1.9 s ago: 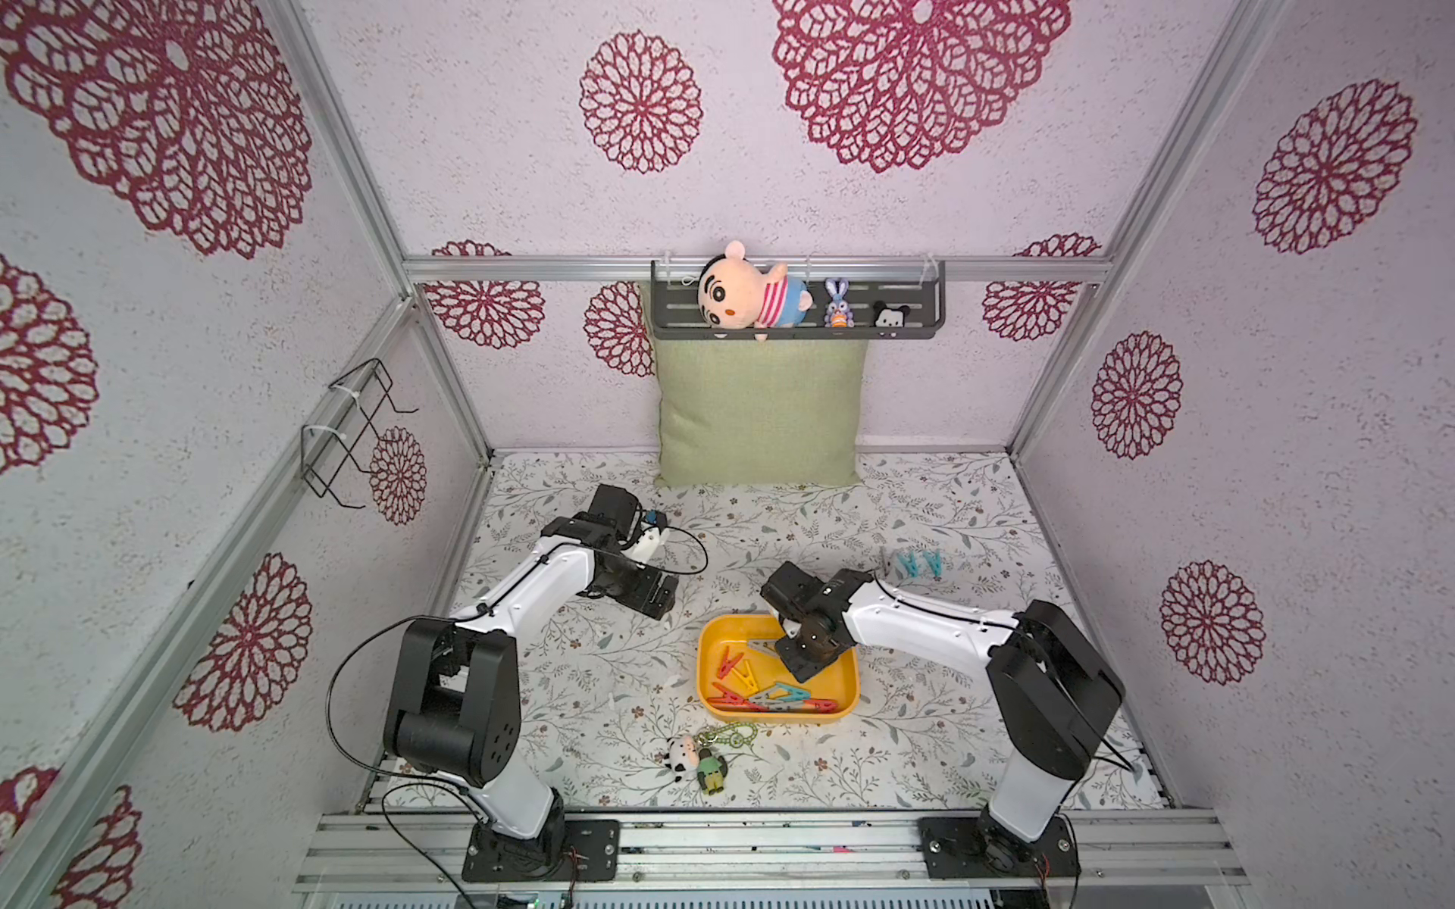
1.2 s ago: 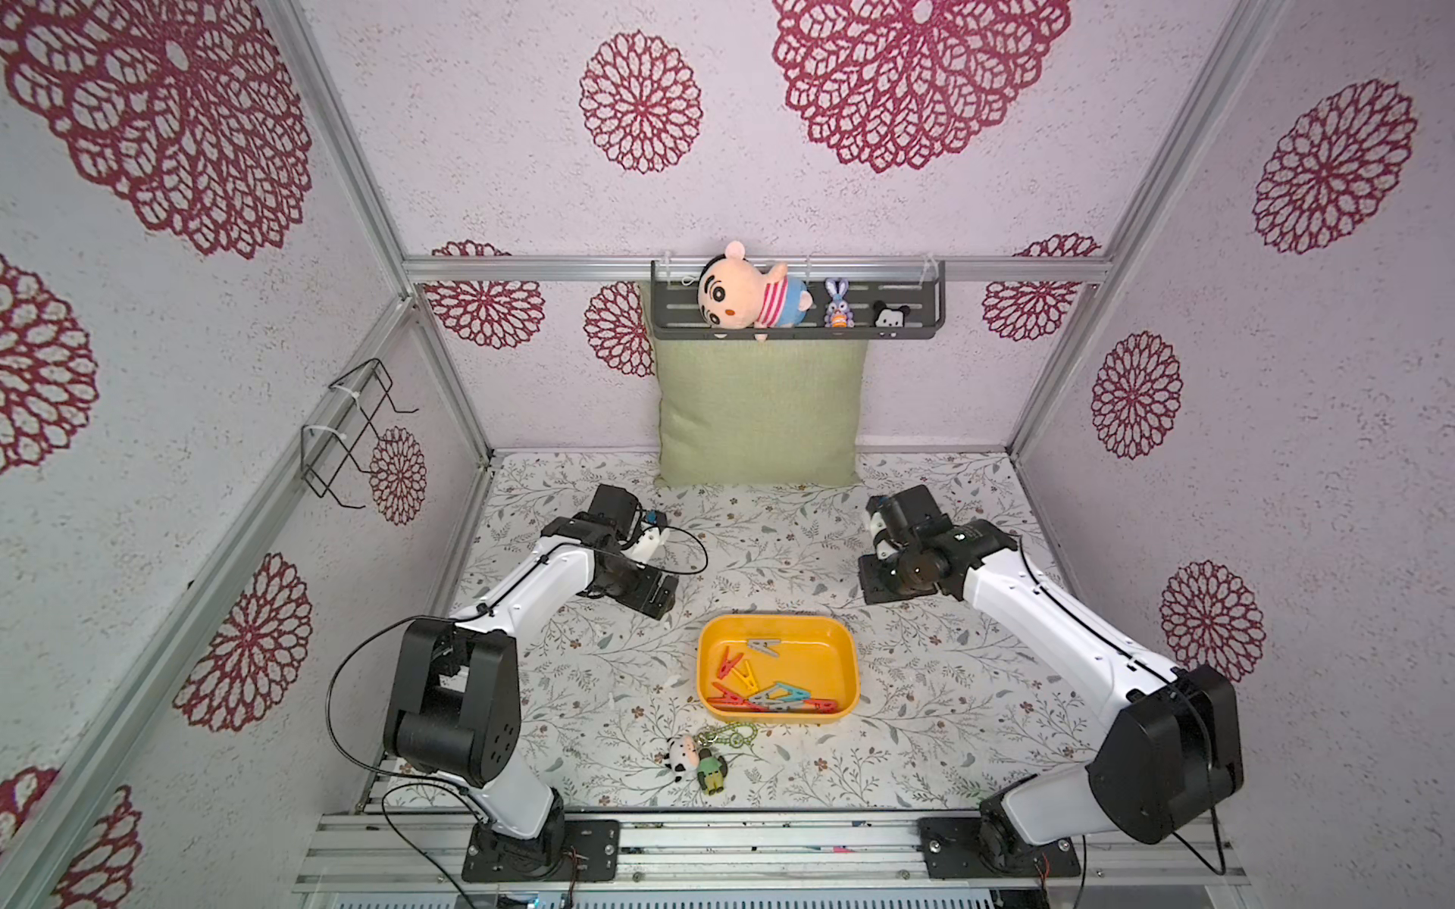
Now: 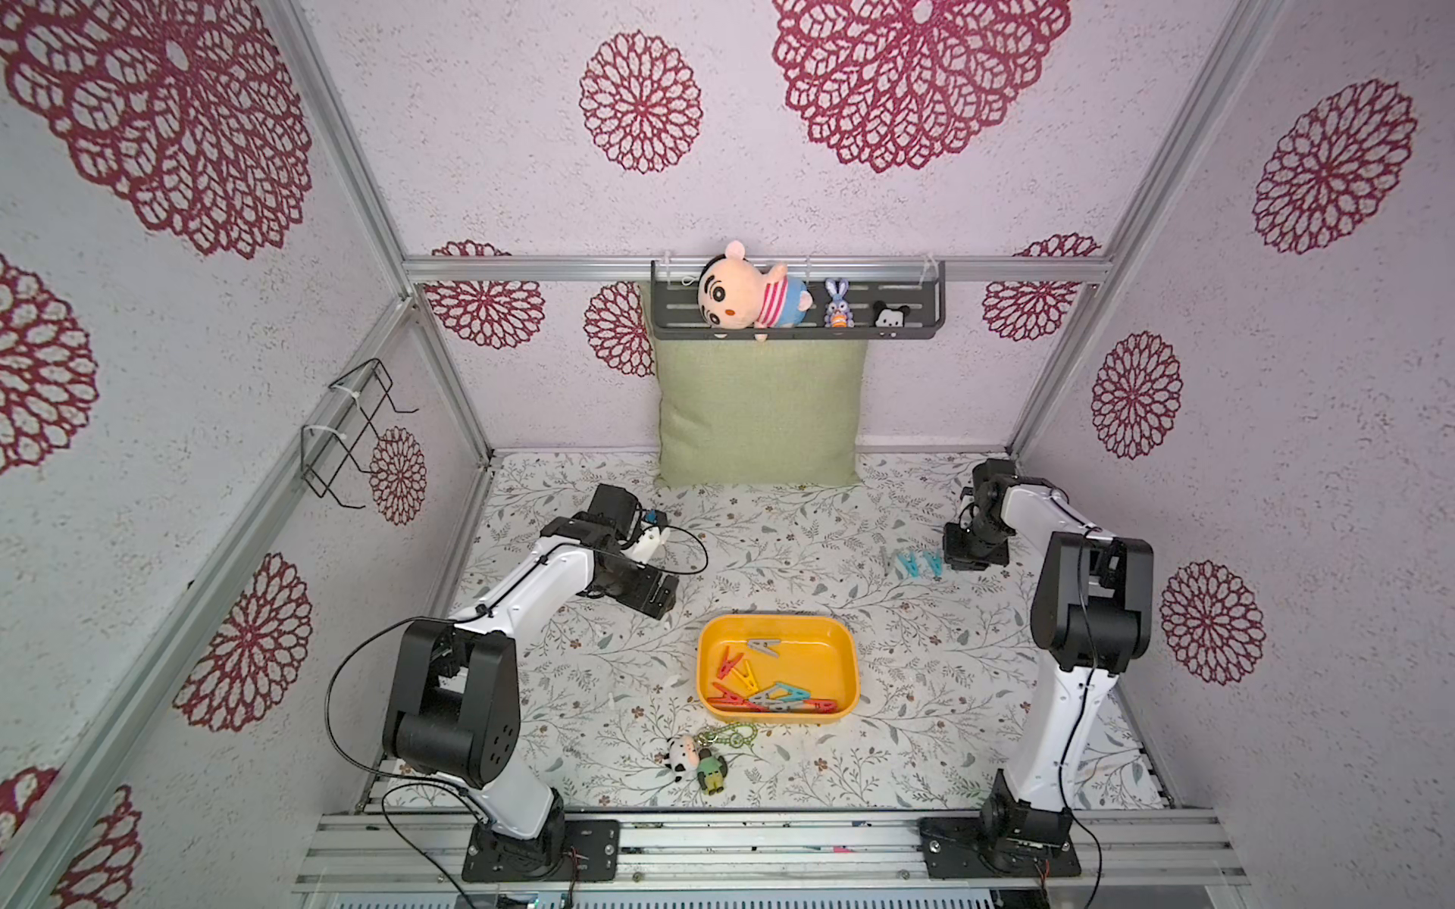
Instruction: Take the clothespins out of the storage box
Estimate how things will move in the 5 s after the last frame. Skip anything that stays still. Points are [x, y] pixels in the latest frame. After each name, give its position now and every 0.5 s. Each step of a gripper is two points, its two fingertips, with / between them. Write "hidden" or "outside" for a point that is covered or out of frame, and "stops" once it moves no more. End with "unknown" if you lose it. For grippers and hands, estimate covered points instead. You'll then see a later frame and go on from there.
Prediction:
robot's right gripper: [956, 565]/[958, 566] [953, 571]/[956, 572] [951, 565]/[964, 566] [937, 531]/[953, 531] [808, 599]/[825, 591] [762, 667]/[775, 655] [765, 666]/[776, 654] [766, 664]/[777, 653] [764, 660]/[773, 651] [767, 657]/[769, 654] [770, 633]/[772, 631]

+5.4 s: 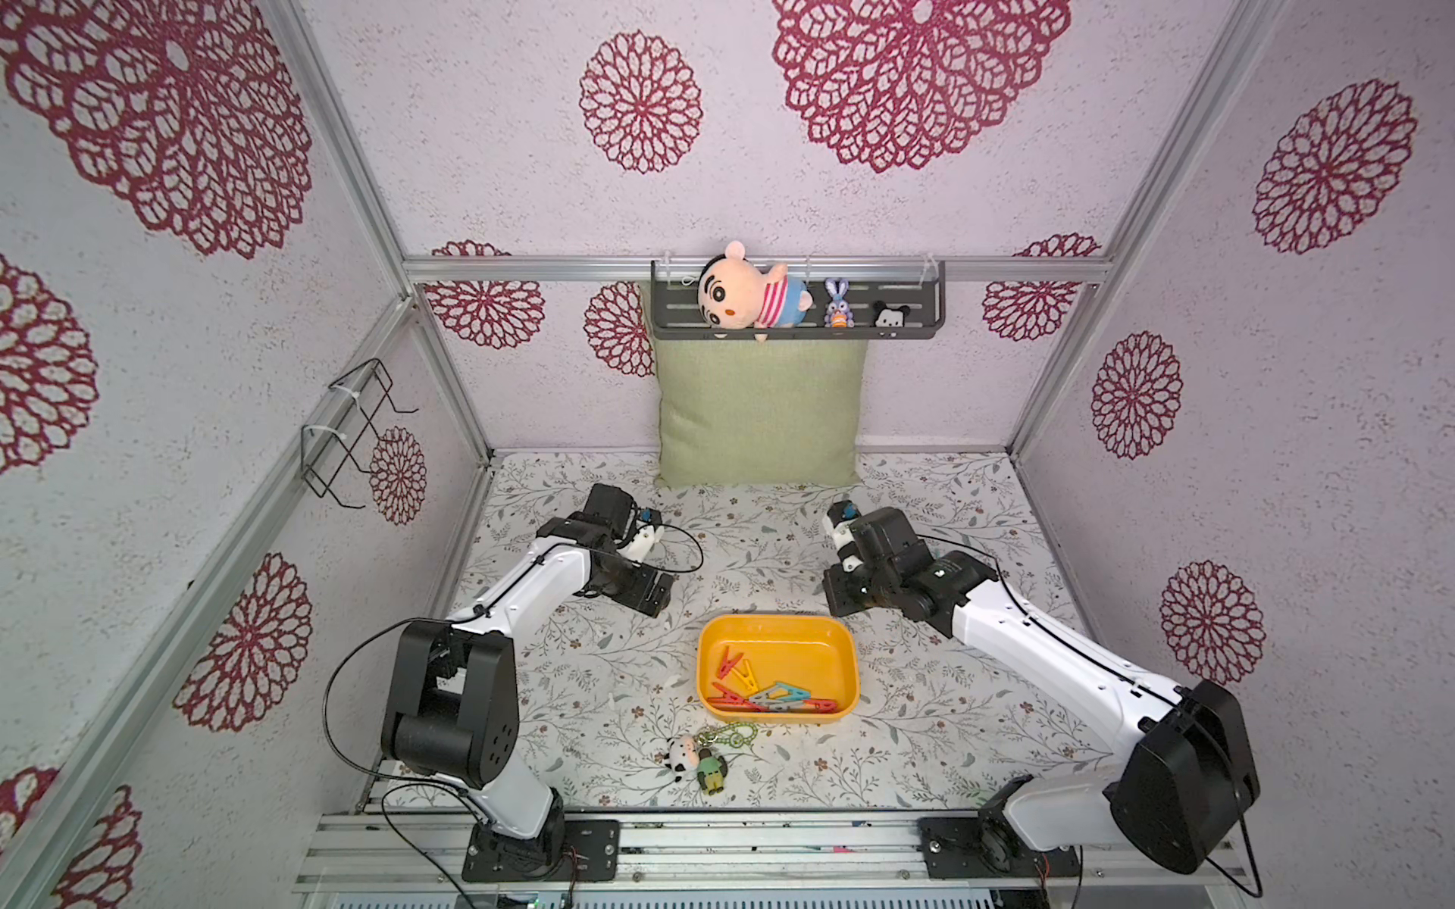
robot's right gripper: [826, 584]/[829, 583] [876, 614]/[879, 615] [883, 618]/[885, 619] [880, 605]/[881, 606] [884, 605]/[886, 606] [880, 602]/[893, 607] [888, 553]/[905, 559] [873, 540]/[890, 544] [773, 612]/[790, 606] [751, 669]/[765, 661] [741, 663]/[754, 657]

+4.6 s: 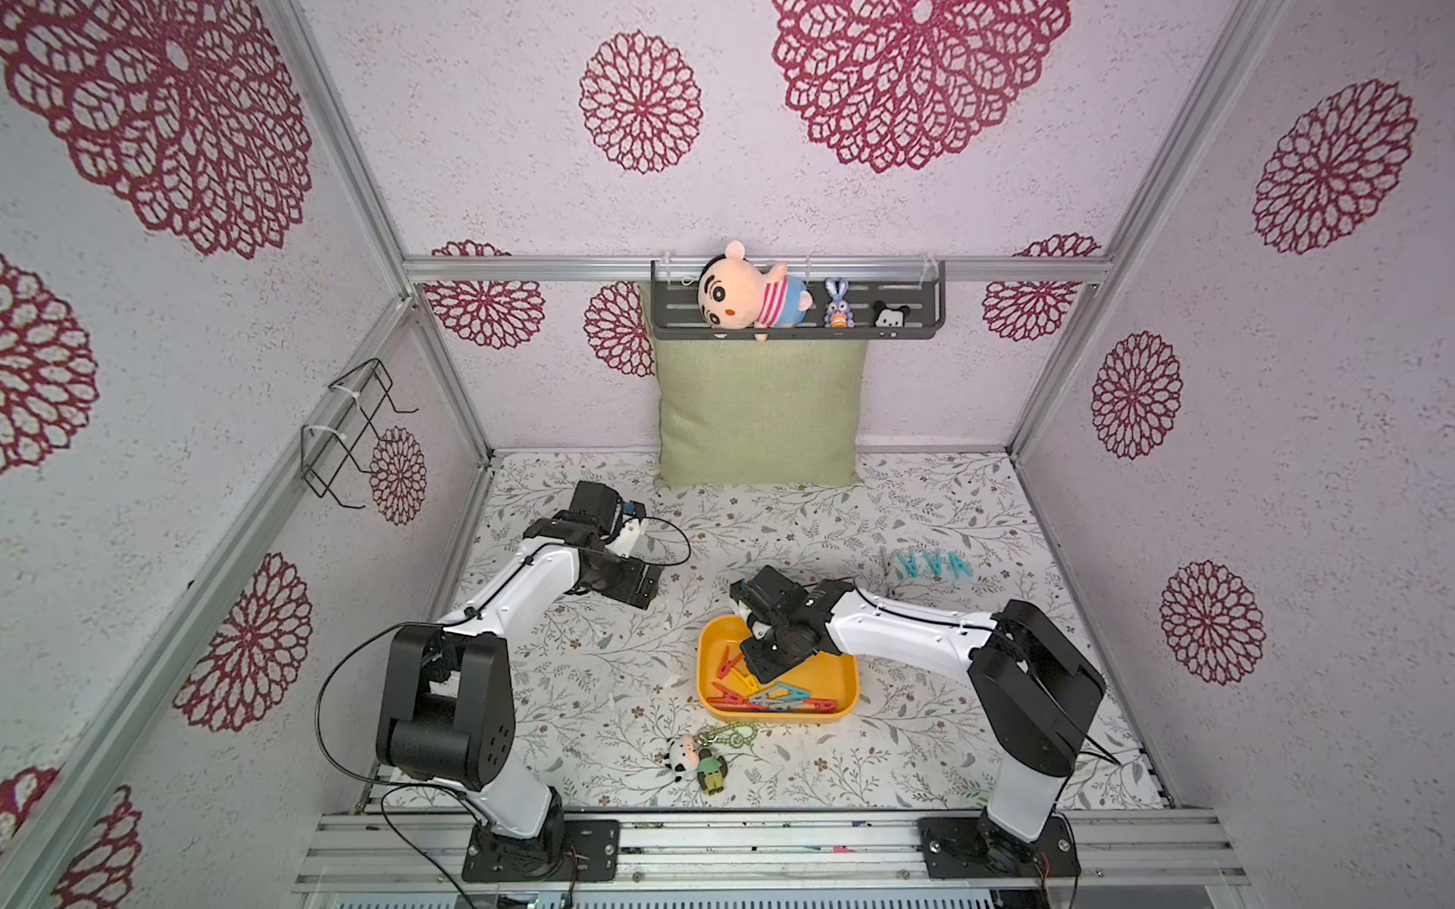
yellow clothespin: [746, 677] [746, 677] [746, 677] [746, 677] [750, 679] [779, 638] [877, 613] [931, 611] [928, 607] stops
robot's right gripper: [750, 669]/[763, 661] [741, 664]/[753, 657] [739, 662]/[750, 657] [742, 660]/[749, 657] [748, 661]/[750, 660] [759, 615]/[761, 614] [882, 578]/[883, 578] [941, 594]/[943, 594] [929, 592]/[931, 592] [925, 585]/[926, 586] [917, 585]/[919, 585]

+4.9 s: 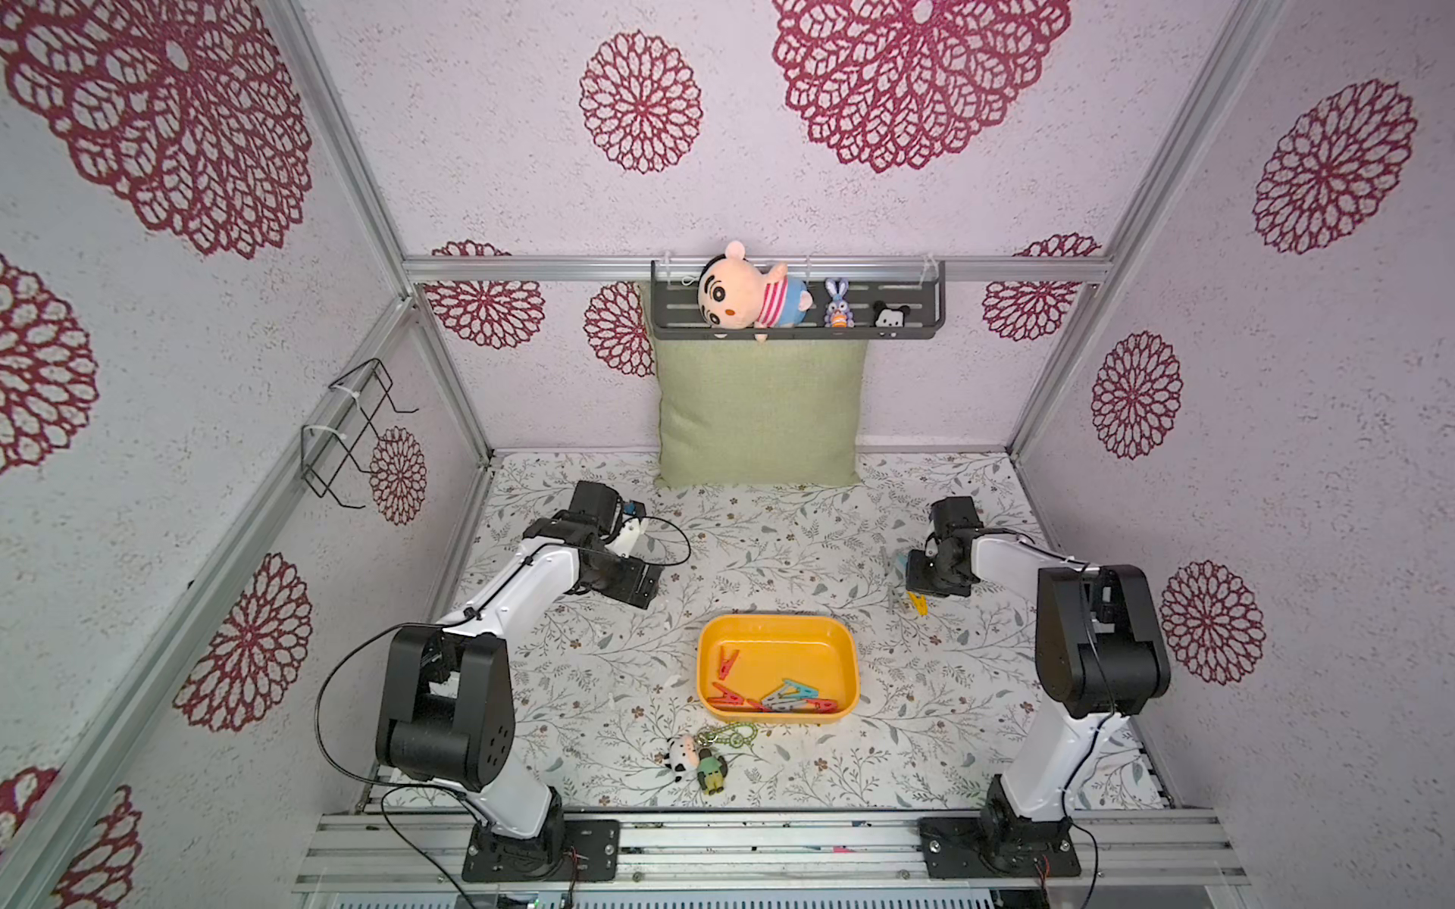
robot's right gripper: [918, 583]/[920, 584] [918, 585]/[920, 586] [914, 583]/[925, 584] [902, 525]/[917, 526] [761, 633]/[776, 631] [738, 651]/[754, 652] stops

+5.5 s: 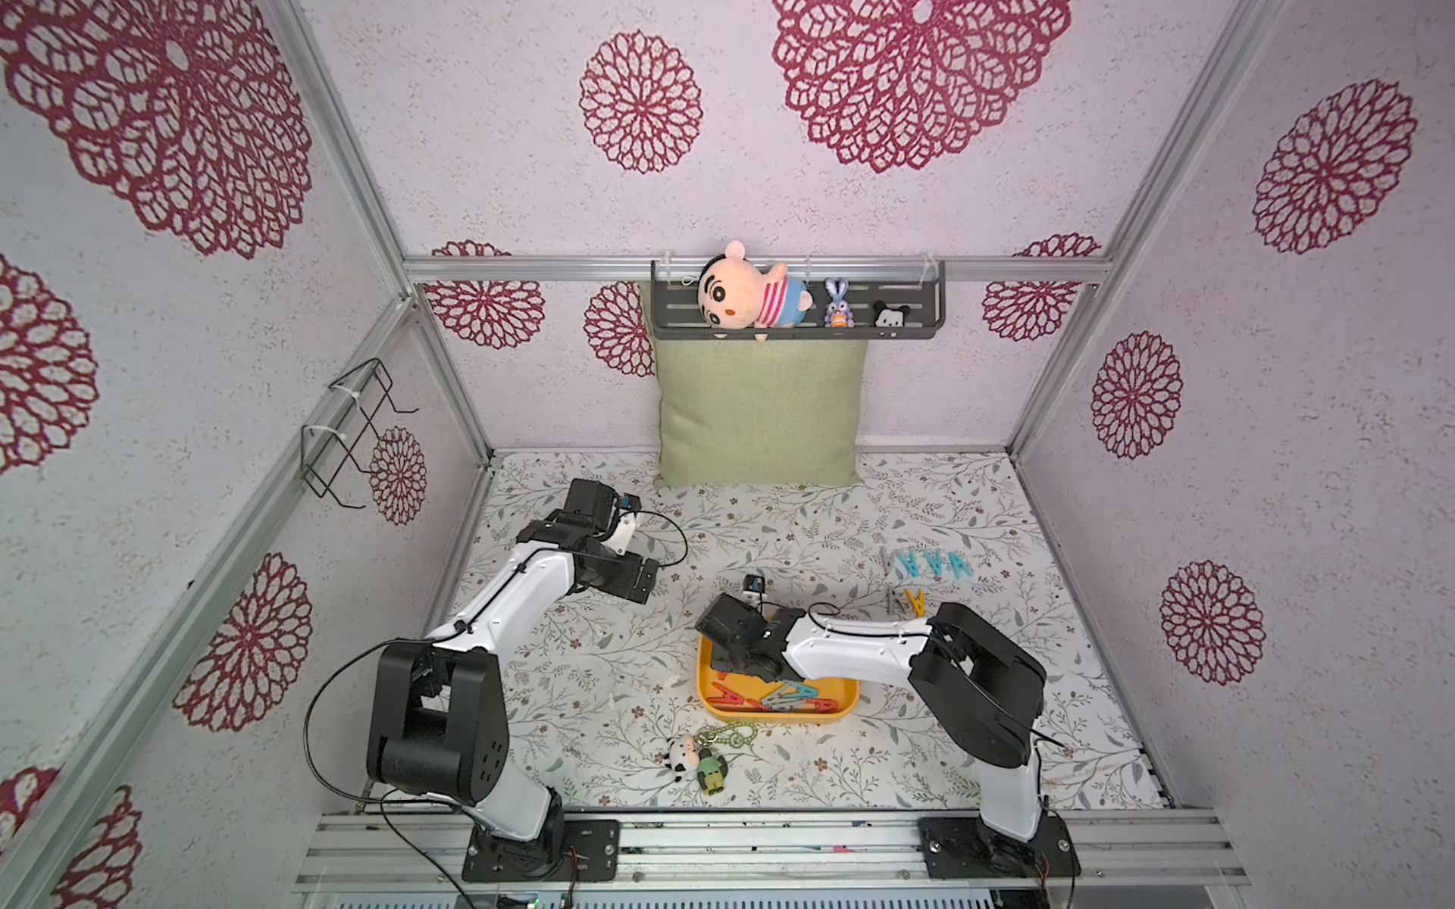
red clothespin: hidden [734, 670] [743, 664] [793, 627] [909, 611] [943, 617] [947, 613] [943, 606] [941, 604] [941, 604] hidden
robot's right gripper: [728, 650]/[739, 651] [736, 651]/[739, 651] [746, 641]/[748, 641] [794, 600]/[796, 601] [923, 591]/[926, 592] [946, 606]/[948, 606] [951, 600]/[953, 601] [945, 591]/[946, 591] [944, 592]/[947, 592] [942, 590]/[949, 591] [947, 569]/[960, 571]

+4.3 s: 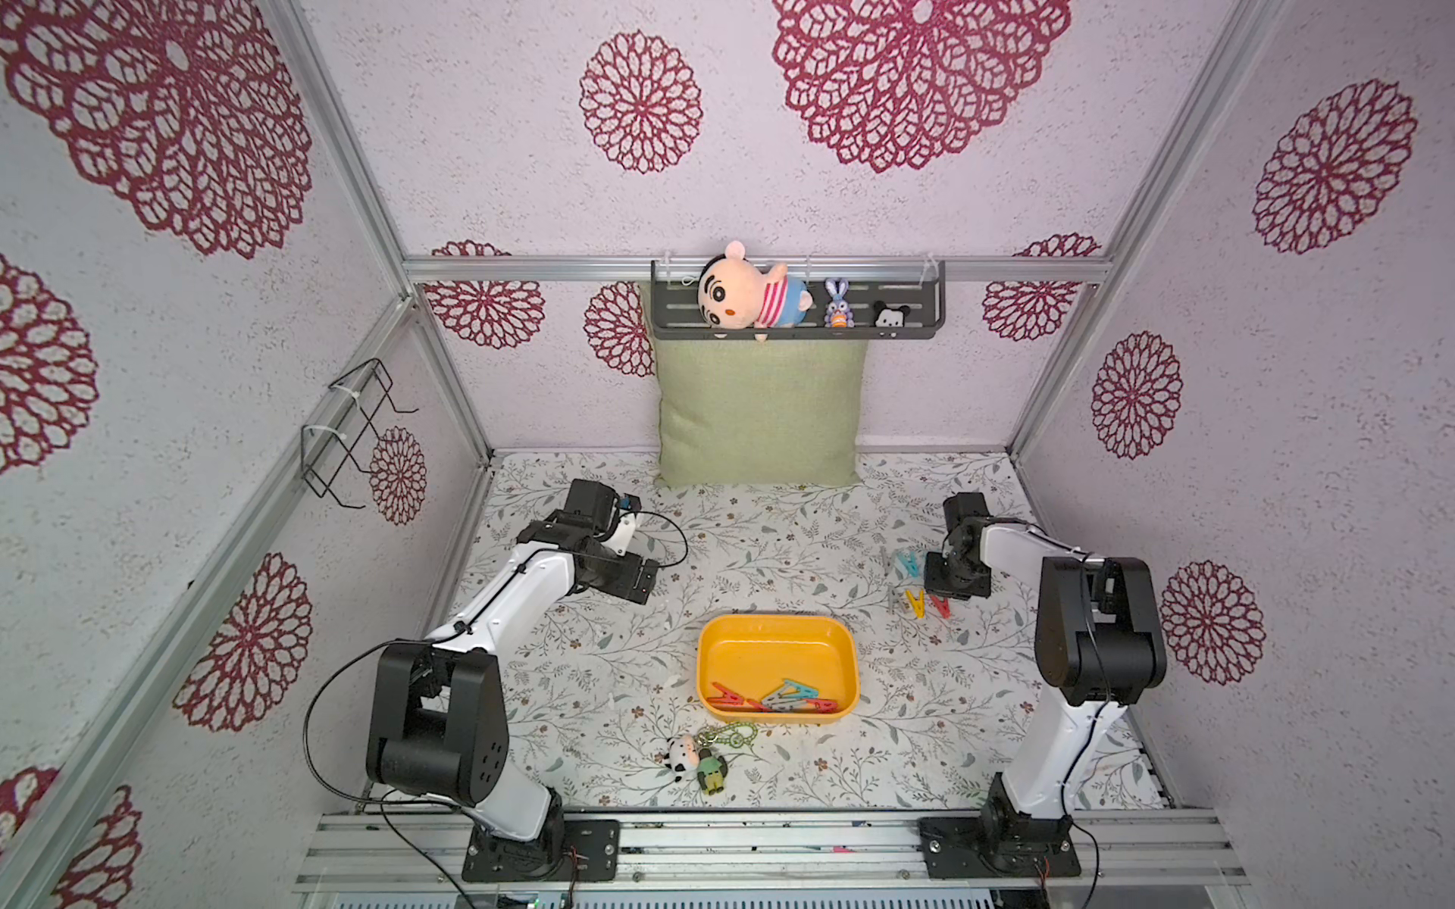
yellow storage box: [778, 668] [778, 668] [778, 668] [778, 668] [778, 668] [778, 668] [774, 661] [768, 650] [758, 621] stops
robot's left gripper: [602, 570]/[653, 586] [602, 570]/[653, 586] [610, 571]/[660, 589] [658, 591]/[699, 617] [701, 619]/[733, 646] [699, 615]/[727, 638] [701, 618]/[718, 632] [705, 610]/[707, 612] [689, 574]/[693, 577] stops
robot's right gripper: [944, 591]/[947, 591] [941, 584]/[953, 586] [944, 539]/[957, 542] [889, 594]/[901, 596] [889, 599]/[902, 600] [890, 607]/[902, 609] [884, 606]/[896, 608] [867, 606]/[879, 607] [803, 626]/[814, 624] [775, 634]/[786, 631] [769, 631]/[779, 626]

